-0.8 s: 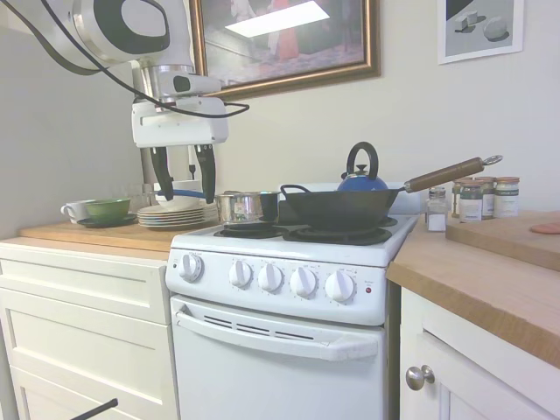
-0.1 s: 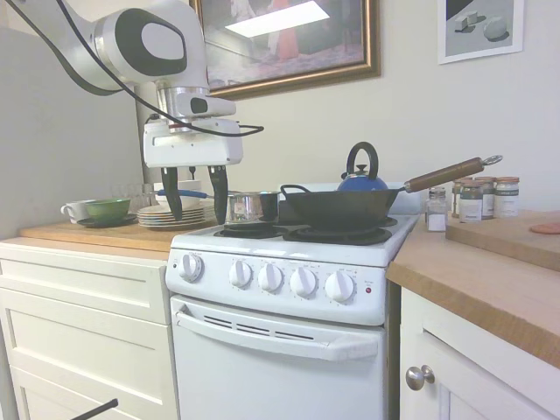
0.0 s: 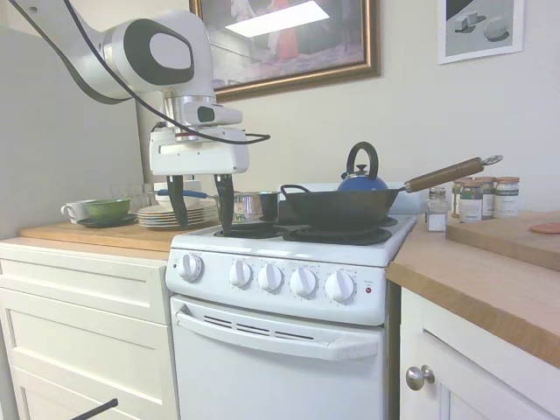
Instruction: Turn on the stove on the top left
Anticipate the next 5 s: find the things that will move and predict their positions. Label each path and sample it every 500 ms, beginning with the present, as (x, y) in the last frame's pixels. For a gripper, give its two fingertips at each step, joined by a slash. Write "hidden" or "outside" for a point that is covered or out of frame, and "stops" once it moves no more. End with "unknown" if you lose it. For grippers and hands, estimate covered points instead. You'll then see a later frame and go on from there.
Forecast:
gripper: (223, 226)/(188, 224) (244, 251)/(208, 248) (246, 257)/(225, 256) (245, 261)/(238, 261) (251, 264)/(251, 264) (266, 261)/(266, 261) (272, 264)/(272, 264) (269, 266)/(269, 266) (267, 266)/(267, 266) (261, 265)/(261, 265) (259, 267)/(259, 267)

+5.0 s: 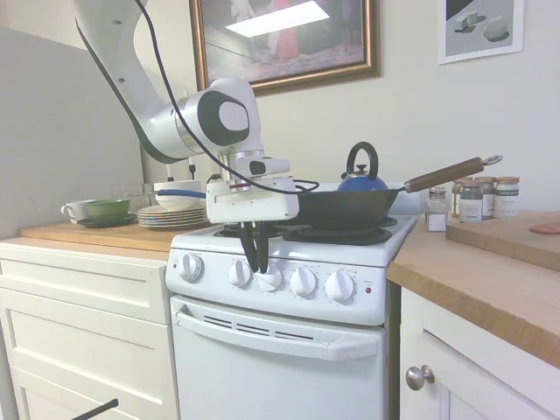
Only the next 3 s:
gripper: (259, 267)/(259, 267) (255, 273)/(255, 273) (256, 278)/(256, 278) (259, 283)/(259, 283) (256, 281)/(256, 281) (249, 269)/(249, 269) (250, 264)/(245, 263)

